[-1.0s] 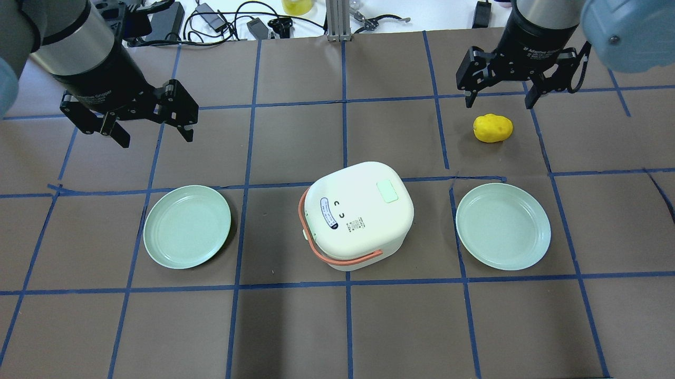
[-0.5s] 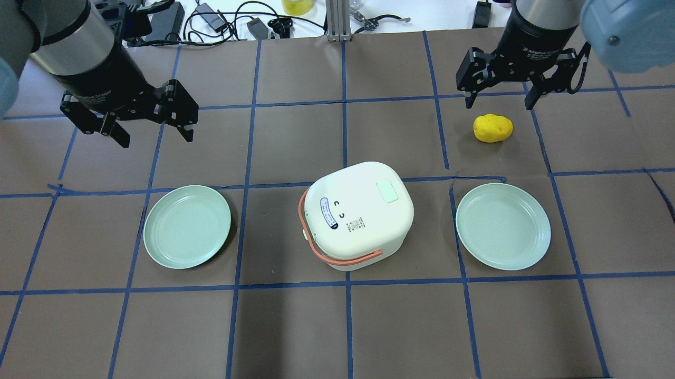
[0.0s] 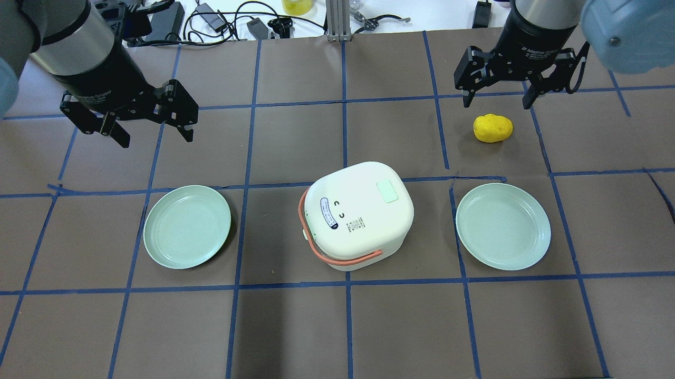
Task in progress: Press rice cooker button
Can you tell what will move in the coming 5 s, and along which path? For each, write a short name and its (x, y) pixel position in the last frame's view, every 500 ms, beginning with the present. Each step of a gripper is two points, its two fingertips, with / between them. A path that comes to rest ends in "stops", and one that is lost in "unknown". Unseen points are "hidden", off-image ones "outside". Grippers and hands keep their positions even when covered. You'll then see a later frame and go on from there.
white rice cooker lid: (359, 208) (359, 208) (359, 208) (359, 208) (359, 208) (359, 208) (359, 208) (359, 208) (359, 208) (359, 208) (341, 205)
robot's right gripper: (463, 99)/(518, 103) (461, 100)/(515, 104) (458, 98)/(512, 102) (436, 107)/(479, 110) (407, 131)/(425, 131) (400, 161)/(400, 161) (393, 177)/(393, 177) (391, 187)/(391, 187) (390, 190)/(390, 190) (388, 190)/(388, 190) (378, 166)/(379, 166)

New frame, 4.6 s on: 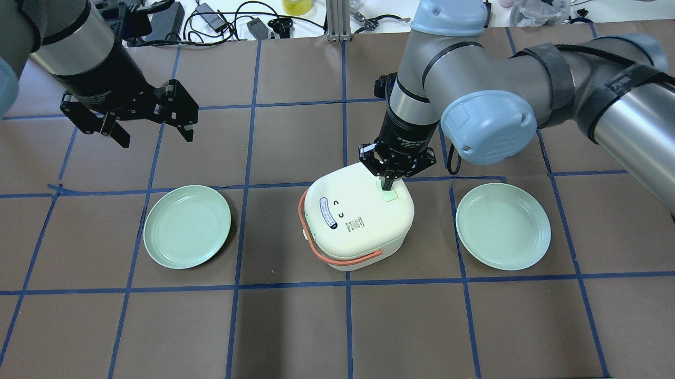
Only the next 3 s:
white rice cooker lid: (359, 207) (334, 204) (312, 201) stops
robot's right gripper: (386, 186)/(386, 186) (376, 153)/(378, 154) (377, 104)/(416, 113) (409, 96)/(462, 99) (446, 107)/(501, 101) (475, 101)/(532, 97) (483, 97)/(541, 94)

